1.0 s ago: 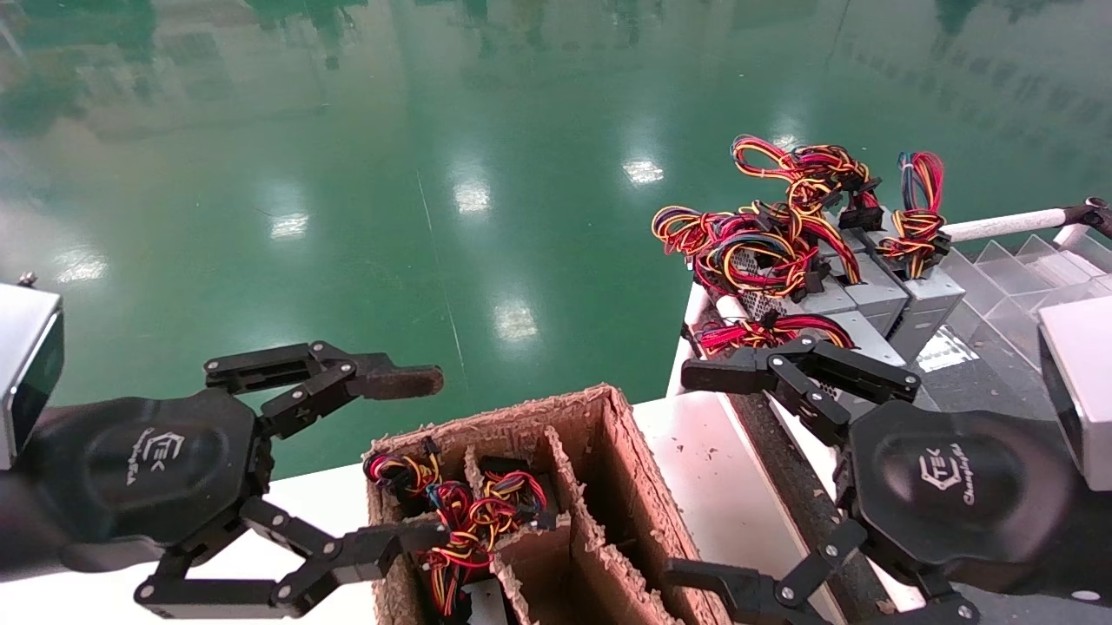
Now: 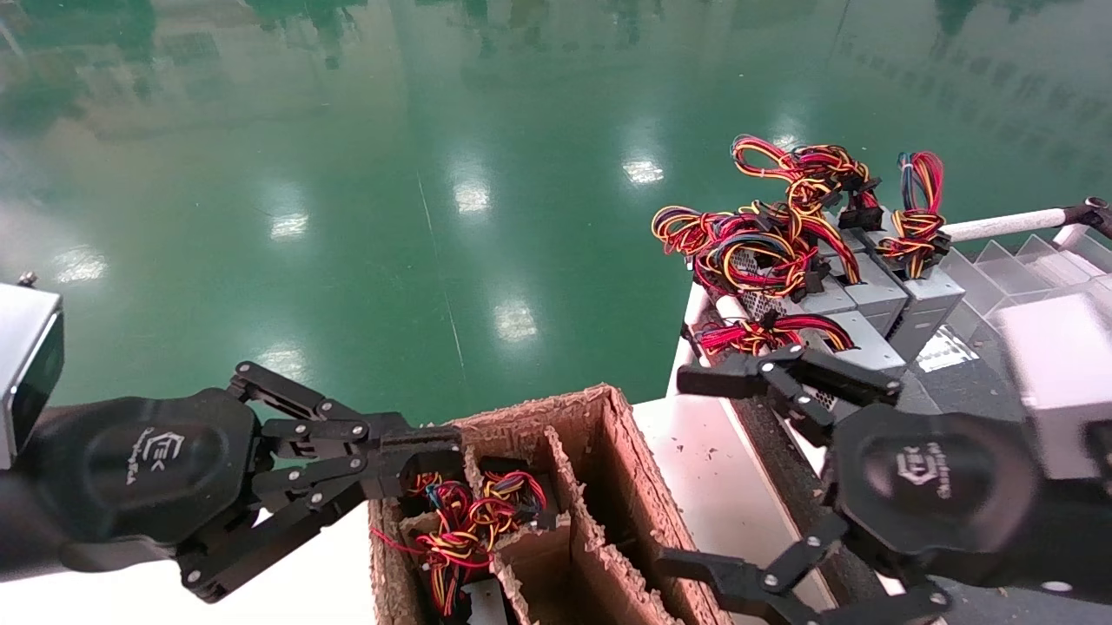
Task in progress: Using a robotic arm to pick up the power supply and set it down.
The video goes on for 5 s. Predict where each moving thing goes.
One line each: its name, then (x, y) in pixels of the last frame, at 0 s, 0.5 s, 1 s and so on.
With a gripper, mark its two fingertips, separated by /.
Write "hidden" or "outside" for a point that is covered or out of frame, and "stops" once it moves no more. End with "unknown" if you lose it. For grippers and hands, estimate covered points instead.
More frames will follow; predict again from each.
grey power supply with coloured cables: (523, 524) (523, 524) (523, 524) (523, 524) (523, 524) (523, 524) (527, 515) (539, 493) (563, 425) (639, 302) (816, 218)
robot's left gripper: (462, 463)/(462, 438) (462, 455)/(462, 445) (461, 470)/(461, 432) (451, 509)/(451, 400) (430, 548)/(435, 375) (422, 561)/(428, 367) stops
robot's right gripper: (659, 552)/(673, 413) (593, 551)/(614, 454) (529, 558)/(552, 470) (510, 548)/(533, 477) (508, 534)/(520, 497) (507, 511)/(511, 500) (510, 472)/(512, 466) (531, 390)/(533, 384) (574, 232)/(578, 226) (712, 4)/outside outside

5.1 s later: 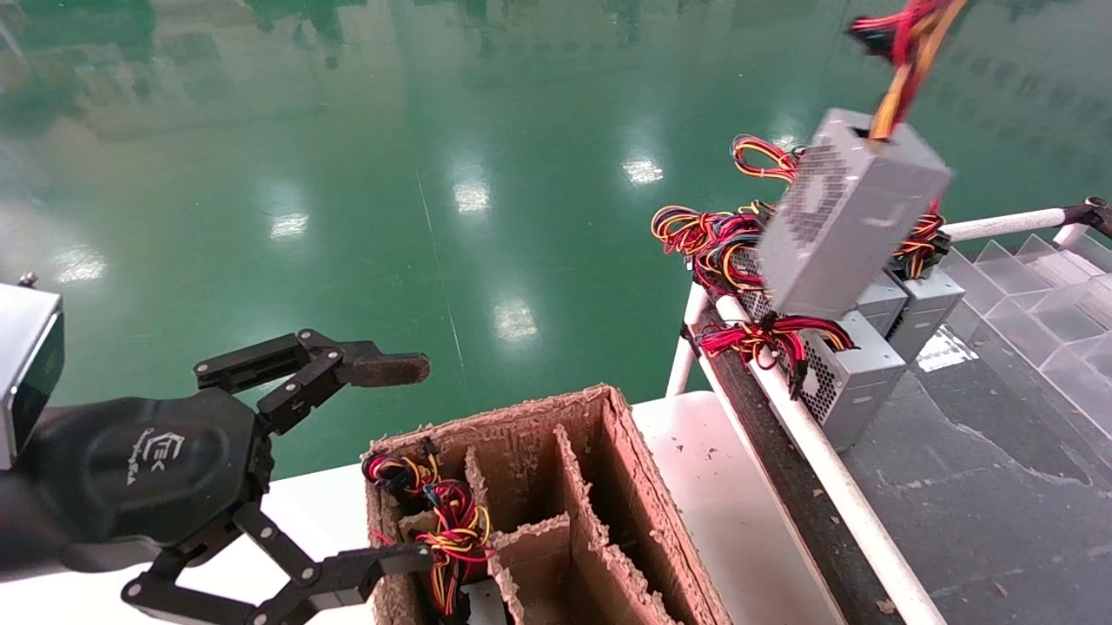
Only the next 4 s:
grey power supply with coloured cables: (851, 201) (990, 241) (988, 299) (938, 344) (907, 355) (904, 368) (896, 373) stops
robot's right gripper: outside outside outside (1024, 132)/(1029, 128) (968, 162)/(972, 158) (957, 172)/(963, 166) (953, 164)/(972, 146) (902, 198)/(941, 152) (833, 263)/(872, 191)

